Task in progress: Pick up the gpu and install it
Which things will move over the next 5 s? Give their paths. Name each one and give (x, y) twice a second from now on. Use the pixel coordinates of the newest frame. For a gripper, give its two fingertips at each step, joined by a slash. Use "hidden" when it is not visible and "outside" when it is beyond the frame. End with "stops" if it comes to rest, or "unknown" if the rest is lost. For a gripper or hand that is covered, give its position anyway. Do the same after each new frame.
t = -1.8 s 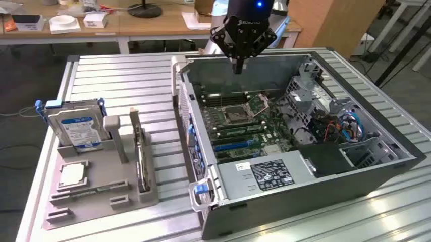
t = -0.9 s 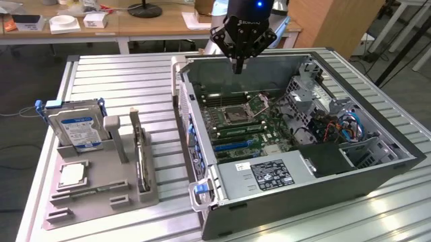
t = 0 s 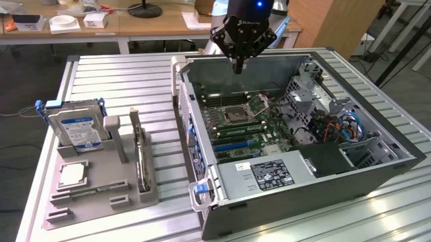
gripper: (235, 71)/(235, 71) (234, 72)/(234, 72) (228, 72)/(228, 72) (221, 74)/(221, 74) (218, 77)/(217, 77) (212, 81)/(212, 81) (202, 83)/(202, 83) (192, 86)/(191, 86) (183, 90)/(183, 90) (177, 94)/(177, 94) (170, 97)/(169, 97)

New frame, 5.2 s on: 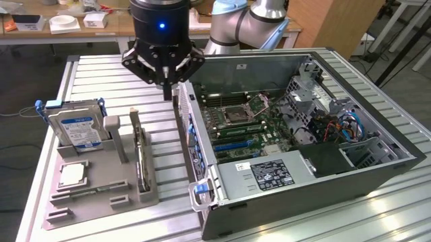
gripper: (166, 98)/(166, 98) (160, 101)/(159, 101) (147, 103)/(147, 103) (135, 106)/(135, 106) (132, 108)/(132, 108) (132, 108)/(131, 108) stops

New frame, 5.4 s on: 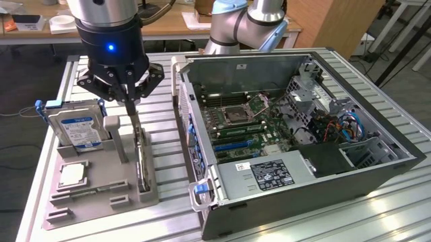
gripper: (131, 113)/(131, 113) (130, 117)/(130, 117) (130, 121)/(130, 121) (130, 125)/(130, 125) (131, 128)/(131, 128) (132, 132)/(132, 132) (132, 134)/(132, 134) (133, 137)/(132, 137) (133, 139)/(133, 139) (134, 141)/(133, 141) (134, 143)/(134, 143)

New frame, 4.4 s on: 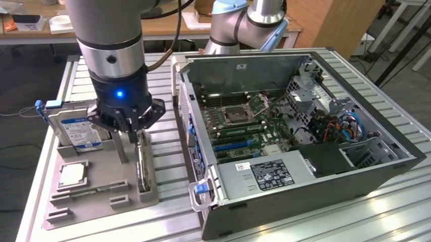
gripper: (134, 141)/(133, 141) (134, 143)/(134, 143) (135, 145)/(134, 145) (135, 148)/(135, 148) (136, 150)/(135, 150) (136, 150)/(135, 150) (136, 150)/(135, 150) (136, 150)/(135, 150) (139, 150)/(132, 151) (144, 149)/(128, 151) (147, 148)/(124, 152)

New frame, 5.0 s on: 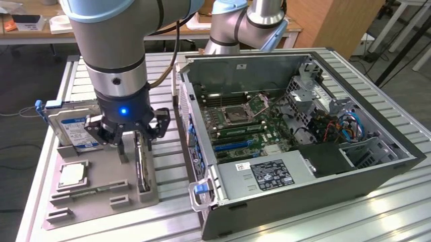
gripper: (147, 148)/(124, 152) (148, 148)/(123, 152) (148, 150)/(124, 154) (149, 153)/(124, 156) (150, 155)/(125, 159) (151, 157)/(127, 160) (152, 159)/(128, 162) (152, 160)/(129, 164) stops

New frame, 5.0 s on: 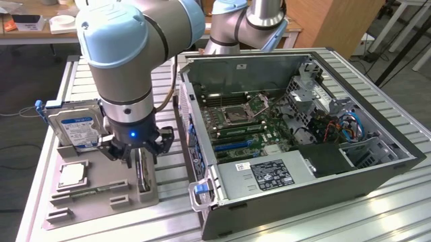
gripper: (153, 161)/(130, 165) (152, 161)/(129, 165) (151, 161)/(128, 165) (151, 161)/(128, 165) (151, 161)/(128, 165) (151, 161)/(128, 165) (151, 161)/(128, 165) (149, 162)/(131, 165) (148, 162)/(132, 165) (148, 162)/(132, 165) (144, 163)/(135, 165)

